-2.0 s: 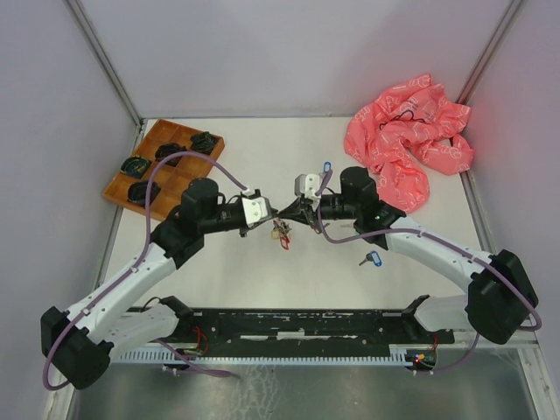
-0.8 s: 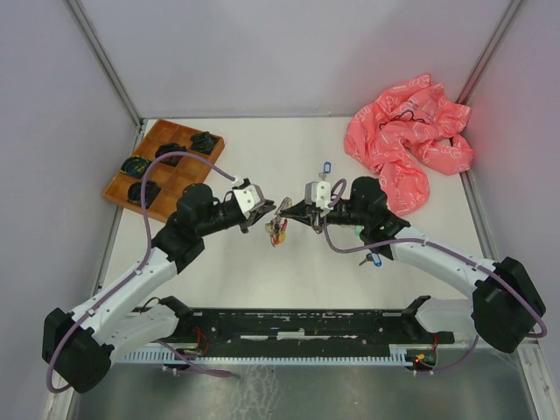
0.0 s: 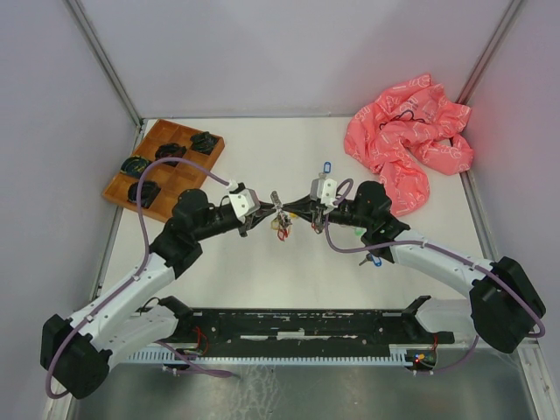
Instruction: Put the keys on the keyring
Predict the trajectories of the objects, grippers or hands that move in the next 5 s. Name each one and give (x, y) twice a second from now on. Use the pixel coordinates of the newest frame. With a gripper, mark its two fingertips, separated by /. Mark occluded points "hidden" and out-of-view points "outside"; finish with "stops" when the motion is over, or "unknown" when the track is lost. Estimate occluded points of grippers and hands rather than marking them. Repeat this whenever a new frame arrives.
robot's left gripper: (274, 206)/(275, 208) (277, 208)/(278, 210) (278, 213)/(278, 213) (275, 209)/(275, 209) (273, 214)/(273, 214) (275, 215)/(275, 215) (276, 216)/(276, 216) (267, 210)/(269, 214) (267, 197)/(268, 202) (271, 200)/(273, 205) (275, 203)/(275, 203)
robot's right gripper: (283, 206)/(283, 206) (281, 207)/(281, 207) (282, 214)/(282, 212) (286, 218)/(287, 209) (282, 217)/(282, 207) (278, 216)/(279, 209) (278, 215)/(278, 213) (279, 211)/(279, 211) (276, 204)/(276, 204) stops

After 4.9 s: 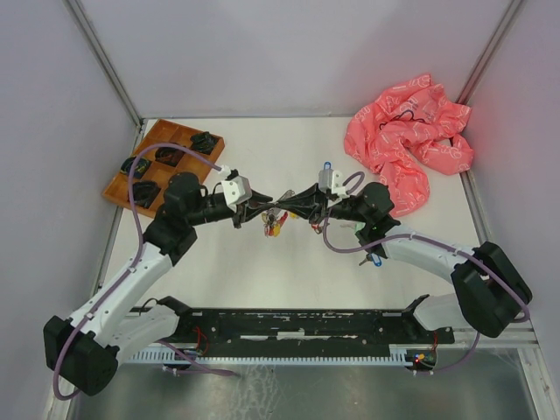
keyring with bunch of tagged keys: (276, 218) (276, 223) (279, 226) (283, 229) (276, 226) (278, 226) (280, 226) stops
robot's left gripper: (273, 200)/(274, 204) (272, 208)/(272, 208) (276, 214)/(276, 214) (276, 215)/(276, 215) (276, 213)/(276, 213) (270, 206)/(271, 210) (271, 206)/(272, 210) (272, 208)/(273, 212) (273, 207)/(274, 212) (274, 209)/(276, 215) (276, 207)/(277, 210)
robot's right gripper: (276, 203)/(276, 203) (280, 210)/(281, 206) (284, 216)/(284, 206) (281, 216)/(281, 210) (279, 213)/(279, 213) (279, 211)/(279, 211) stops

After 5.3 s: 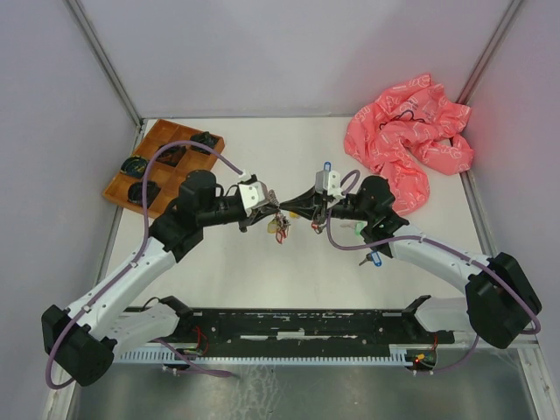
keyring with bunch of tagged keys: (278, 222) (277, 220) (271, 221) (266, 221) (261, 219) (258, 217) stops
key with blue tag: (371, 259) (371, 259) (371, 259) (371, 259) (371, 259) (371, 259) (370, 259) (364, 256) (349, 251) (337, 247) (327, 242)
robot's left gripper: (278, 208)/(278, 209) (278, 209)/(278, 209) (269, 209)/(269, 209) (259, 206)/(259, 206) (252, 207)/(252, 207) stops
robot's right gripper: (280, 206)/(280, 206) (280, 207)/(280, 207) (292, 220)/(297, 207) (307, 228)/(326, 212) (317, 226)/(336, 217) (350, 234)/(368, 233) (366, 258)/(386, 262) (351, 252)/(368, 257) (324, 242)/(341, 244) (330, 251)/(349, 249) (303, 250)/(321, 246)

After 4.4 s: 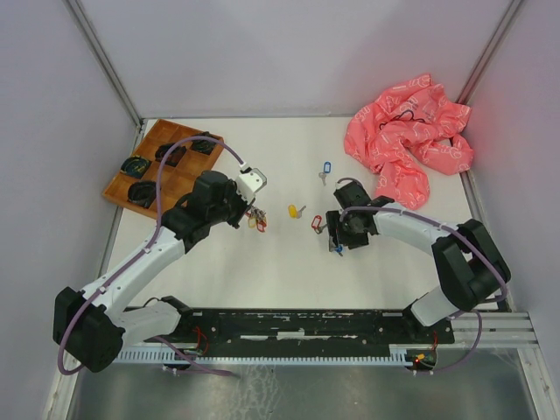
key with blue tag: (338, 248) (328, 243) (322, 242) stops
robot's right gripper: (331, 248)/(349, 247) (308, 253)/(326, 250) (308, 239)/(324, 234) (321, 236)/(332, 234) (323, 239)/(332, 237) (324, 240)/(329, 239) (324, 240)/(332, 237) (324, 243)/(331, 240) (327, 237)/(328, 237) (324, 240)/(332, 237) (323, 240)/(328, 239)

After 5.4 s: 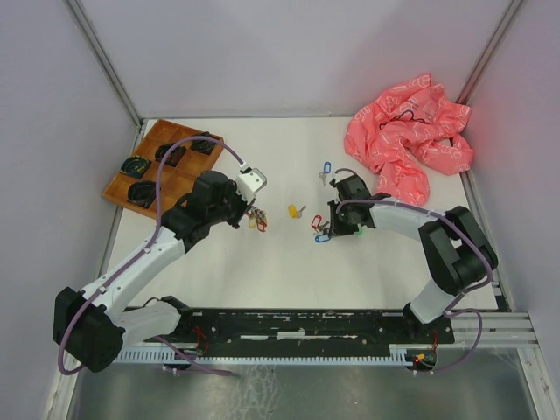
keyring with bunch of tagged keys: (257, 218) (257, 218) (257, 218) (257, 218) (258, 219) (258, 219) (260, 219) (263, 220) (269, 220) (273, 222) (275, 228)
key with blue tag: (323, 237) (325, 238) (325, 239) (326, 239) (326, 239) (326, 238) (327, 234) (321, 220) (305, 220) (297, 220) (291, 222)
robot's left gripper: (249, 207)/(249, 207) (250, 207)/(250, 207) (250, 207)/(250, 207) (250, 207)/(250, 207) (250, 207)/(250, 207) (251, 208)/(251, 208) (252, 208)/(252, 208) (257, 210)/(257, 210) (265, 208)/(265, 208) (273, 209)/(273, 209) (274, 217)/(274, 217)
robot's right gripper: (330, 235)/(330, 235) (333, 235)/(337, 235) (332, 235)/(336, 235) (331, 235)/(333, 234) (332, 235)/(333, 235) (333, 236)/(333, 236) (333, 228)/(333, 228) (321, 211)/(321, 211) (310, 213)/(310, 213) (298, 213)/(298, 213) (291, 217)/(291, 217)

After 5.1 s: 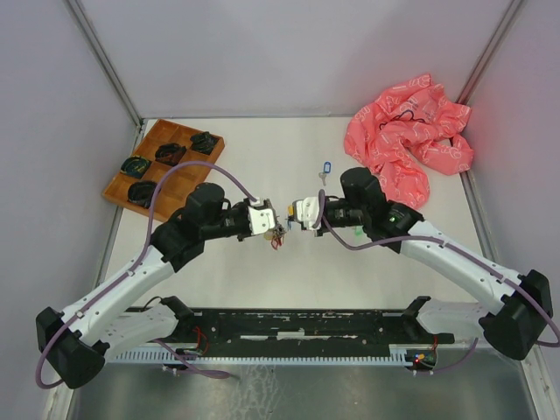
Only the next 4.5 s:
key with blue tag: (289, 222) (286, 223) (304, 237) (314, 246) (311, 241) stops
robot's right gripper: (289, 218)/(289, 218) (286, 217)/(286, 217) (312, 235)/(312, 235) (321, 241)/(321, 241) (312, 231)/(322, 223) (295, 219)/(301, 206) (284, 222)/(287, 211) (279, 218)/(281, 212) (281, 212)/(281, 212) (282, 211)/(282, 211)

